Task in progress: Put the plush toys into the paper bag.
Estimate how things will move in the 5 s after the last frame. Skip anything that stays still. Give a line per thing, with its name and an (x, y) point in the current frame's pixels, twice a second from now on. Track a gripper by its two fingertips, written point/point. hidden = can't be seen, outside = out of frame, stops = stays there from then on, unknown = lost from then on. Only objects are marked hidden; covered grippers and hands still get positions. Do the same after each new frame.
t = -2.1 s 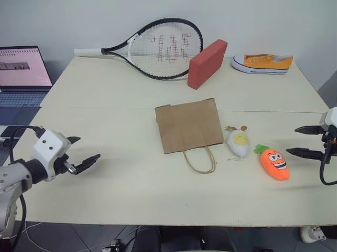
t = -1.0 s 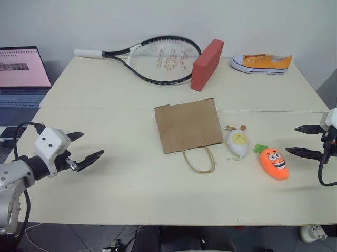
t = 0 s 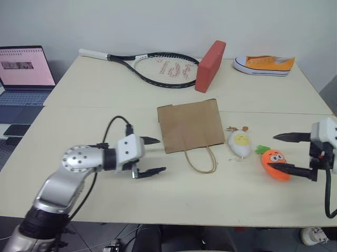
brown paper bag: (190, 127) (190, 127) (190, 127) (190, 127) (191, 125) (192, 123) (191, 122) (193, 122) (191, 121) (186, 120) (185, 120)
left gripper: (160, 141)/(166, 168) (191, 146)/(195, 172) (202, 146)/(205, 172) (205, 149)/(207, 172) (205, 154)/(206, 166) (204, 154)/(204, 156) (201, 130)/(203, 134) (206, 120)/(207, 122) (200, 91)/(202, 93) (196, 71)/(197, 73) (196, 75)/(197, 77)
right gripper: (273, 138)/(267, 164) (263, 152)/(256, 179) (261, 156)/(254, 183) (260, 158)/(254, 186) (258, 157)/(251, 184) (249, 154)/(241, 180) (219, 146)/(210, 163) (194, 137)/(193, 139) (192, 136)/(190, 138) stops

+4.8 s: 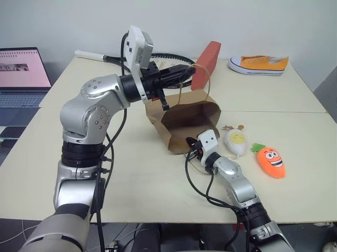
brown paper bag: (184, 120) (185, 120) (192, 122) (191, 123) (190, 123) (192, 123) stops
egg plush toy: (239, 142) (239, 142) (239, 142) (238, 141) (238, 140) (220, 148) (202, 135) (194, 127) stops
left gripper: (194, 68)/(195, 70) (200, 86)/(201, 88) (202, 101)/(203, 103) (199, 108)/(200, 110) (195, 116)/(197, 117) (202, 112)/(204, 114) (205, 113)/(207, 115) (204, 111)/(205, 112) (202, 103)/(203, 105) (203, 104)/(204, 106) (207, 112)/(208, 113)
right gripper: (189, 138)/(186, 140) (196, 136)/(194, 138) (235, 129)/(223, 140) (239, 133)/(230, 142) (243, 138)/(237, 143) (228, 147)/(225, 153) (206, 132)/(203, 137) (197, 123)/(194, 127) (213, 125)/(195, 137) (255, 134)/(240, 154) (283, 154)/(266, 165)

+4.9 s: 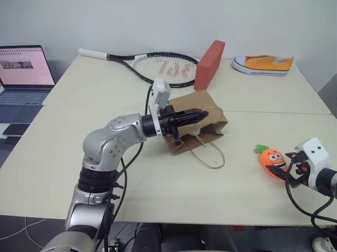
brown paper bag: (193, 121) (193, 121) (192, 121) (190, 119) (187, 118) (185, 118) (185, 118) (183, 118) (175, 116) stops
egg plush toy: (193, 127) (192, 127) (191, 126) (189, 124) (186, 121) (185, 121) (184, 121) (182, 121) hidden hidden hidden
carrot plush toy: (273, 163) (270, 160) (231, 145) (204, 131) (199, 125) (200, 125) (199, 127) (196, 127) (184, 127) (179, 127) (182, 131)
left gripper: (207, 112)/(209, 113) (206, 111)/(207, 113) (204, 105)/(205, 107) (203, 102)/(205, 104) (204, 103)/(206, 104) (204, 103)/(206, 104) (203, 103)/(204, 104) stops
right gripper: (284, 154)/(265, 166) (276, 155)/(270, 160) (235, 139)/(230, 144) (207, 126)/(202, 131) (203, 120)/(198, 125) (206, 119)/(190, 128) (214, 122)/(196, 138) (206, 129)/(199, 135) (190, 130)/(188, 132) (179, 129)/(176, 131) (194, 128)/(190, 131)

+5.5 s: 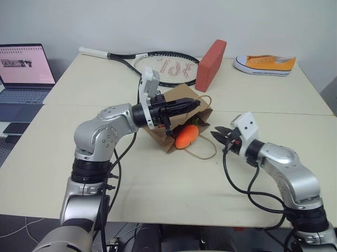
brown paper bag: (176, 117) (176, 117) (176, 117) (175, 116) (174, 117) (174, 117) (174, 116) (177, 113) (192, 118) (202, 122) (202, 121)
carrot plush toy: (187, 135) (185, 135) (183, 133) (181, 131) (180, 131) (180, 131) (179, 129) (182, 122) (189, 120) (193, 119) (193, 119)
left gripper: (199, 101)/(201, 103) (199, 102)/(201, 104) (199, 103)/(201, 105) (199, 104)/(200, 106) (198, 104)/(199, 105) (198, 103)/(199, 105) (196, 97)/(198, 98) (193, 79)/(195, 81) (194, 72)/(197, 75) (188, 69)/(195, 79) (168, 83)/(177, 101)
right gripper: (215, 128)/(211, 132) (209, 128)/(199, 139) (198, 124)/(187, 136) (198, 121)/(190, 129) (215, 128)/(205, 139) (216, 134)/(205, 146) (212, 135)/(206, 142) (218, 126)/(216, 128) (231, 109)/(229, 111) (247, 94)/(239, 101) (266, 90)/(254, 108)

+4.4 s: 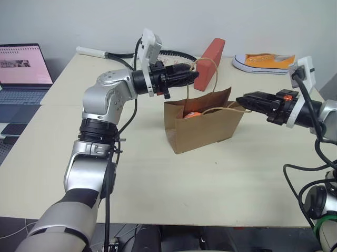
brown paper bag: (202, 122) (202, 121) (203, 120) (204, 120) (204, 120) (204, 120) (205, 121) (204, 121) (207, 123) (210, 131) (212, 137)
left gripper: (192, 67)/(199, 74) (172, 80)/(180, 97) (162, 94)/(172, 114) (163, 100)/(174, 117) (165, 102)/(175, 117) (171, 108)/(179, 124) (172, 110)/(181, 128) (178, 109)/(195, 125) (185, 114)/(190, 117) (190, 119)/(192, 120) (188, 120)/(192, 127)
right gripper: (243, 95)/(236, 99) (262, 91)/(251, 107) (260, 100)/(249, 126) (238, 116)/(232, 149) (237, 117)/(231, 149) (237, 118)/(232, 150) (238, 118)/(233, 150) (237, 120)/(231, 152) (236, 119)/(229, 150) (253, 123)/(244, 155) (265, 128)/(255, 160)

